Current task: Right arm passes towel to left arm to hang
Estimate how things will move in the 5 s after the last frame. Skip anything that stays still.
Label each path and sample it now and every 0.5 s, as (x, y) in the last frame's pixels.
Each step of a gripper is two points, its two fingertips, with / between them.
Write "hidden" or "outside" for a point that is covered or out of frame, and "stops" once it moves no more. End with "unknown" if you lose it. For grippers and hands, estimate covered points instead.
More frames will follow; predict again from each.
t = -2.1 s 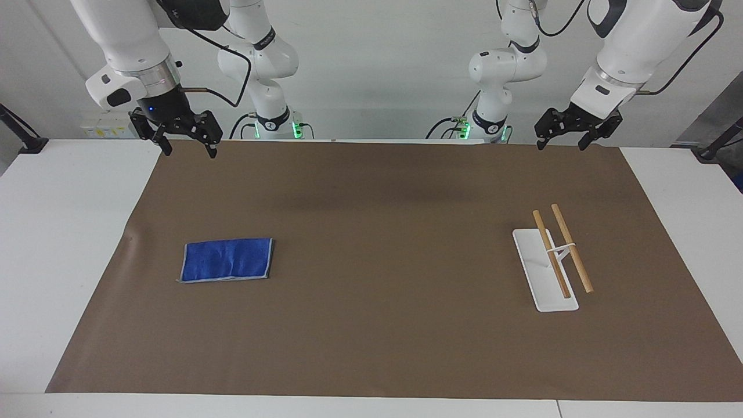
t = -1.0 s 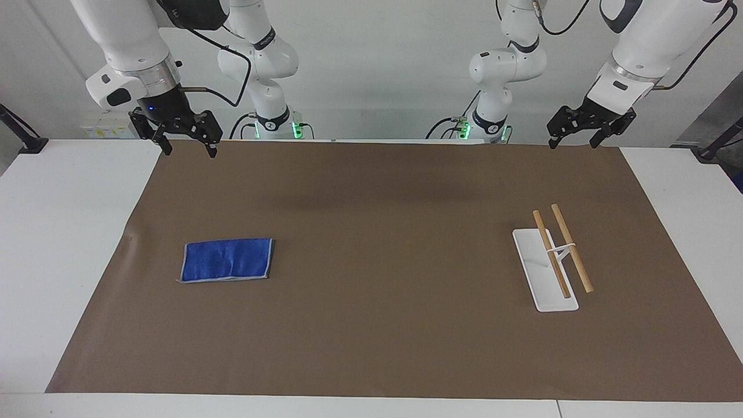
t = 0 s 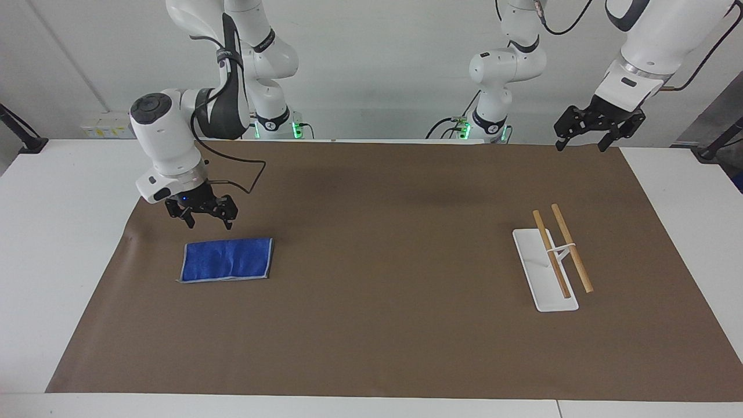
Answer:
blue towel: (228, 260) (228, 260) (228, 260) (227, 260) (226, 260) (240, 254) (266, 242) (311, 227) (343, 211) (369, 199) (388, 194)
robot's left gripper: (561, 147)/(600, 148) (563, 159)/(603, 160) (564, 169)/(604, 170) (565, 167)/(605, 168) (561, 166)/(601, 167) (560, 170)/(601, 172) (561, 171)/(603, 172) (560, 173)/(603, 169) (525, 179)/(562, 174) (507, 185)/(535, 178) (484, 181)/(503, 174)
robot's right gripper: (193, 226)/(227, 228) (202, 247)/(235, 247) (210, 256)/(241, 256) (212, 257)/(240, 256) (224, 257)/(227, 257) (225, 247)/(228, 247) (263, 227)/(266, 227) (307, 215)/(309, 215) (342, 195)/(344, 195) (361, 184)/(363, 183) (381, 183)/(383, 183)

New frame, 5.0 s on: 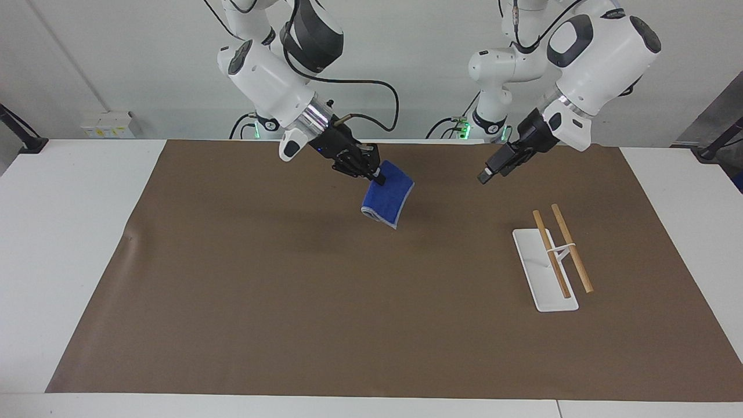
blue towel: (388, 194) (393, 194) (392, 194) (392, 194) (392, 194) (392, 194) (392, 194) (386, 194) (385, 195) (394, 205) (446, 235)
robot's left gripper: (487, 182)/(507, 175) (450, 182)/(458, 171) (429, 186)/(431, 173) (409, 181)/(409, 167) (407, 182)/(404, 168) (406, 187)/(403, 173) (403, 188)/(401, 178) (401, 186)/(401, 184) (402, 185)/(402, 185) (414, 192)/(414, 191) (469, 216)/(469, 216)
robot's right gripper: (379, 183)/(381, 182) (385, 183)/(387, 183) (384, 183)/(386, 183) (384, 184)/(386, 183) (384, 184)/(386, 183) (384, 184)/(386, 183) (384, 184)/(386, 183) (383, 184)/(385, 184) (380, 186)/(383, 185) (335, 192)/(362, 188) (279, 178)/(314, 179)

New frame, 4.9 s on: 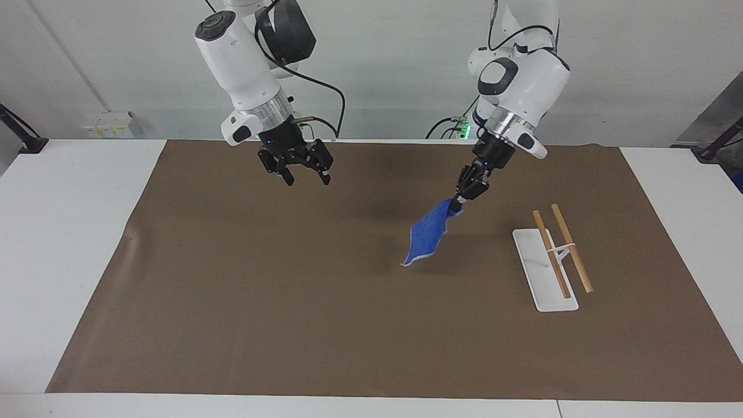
blue towel: (430, 231) (492, 247) (513, 245) (554, 239) (562, 242) (562, 242) (559, 242) (553, 244) stops
robot's left gripper: (454, 211)/(454, 210) (505, 227)/(504, 226) (550, 231)/(550, 231) (585, 224)/(585, 224) (603, 222)/(603, 222) (603, 219)/(603, 219) (595, 219)/(595, 219) (584, 219)/(585, 219) (580, 221)/(580, 221) (578, 224)/(579, 223) (584, 224)/(589, 221)
robot's right gripper: (286, 181)/(320, 181) (271, 174)/(307, 176) (257, 175)/(294, 177) (216, 169)/(257, 173) (185, 158)/(226, 164) (179, 158)/(221, 162) (177, 156)/(217, 160) (184, 156)/(224, 159) (186, 159)/(226, 161) stops

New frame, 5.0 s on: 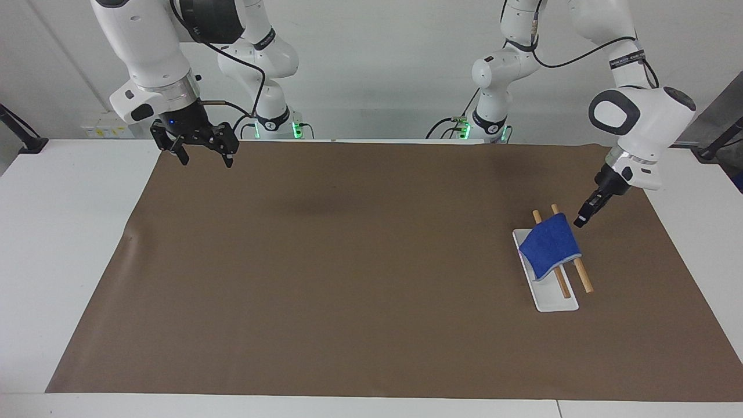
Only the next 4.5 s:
robot's left gripper: (583, 225)/(588, 221) (587, 221)/(593, 218) (604, 209)/(612, 207) (596, 198)/(606, 197) (578, 183)/(587, 183) (557, 173)/(567, 173) (545, 171)/(556, 171) (545, 176)/(559, 176) (542, 178)/(580, 178) (546, 187)/(585, 186)

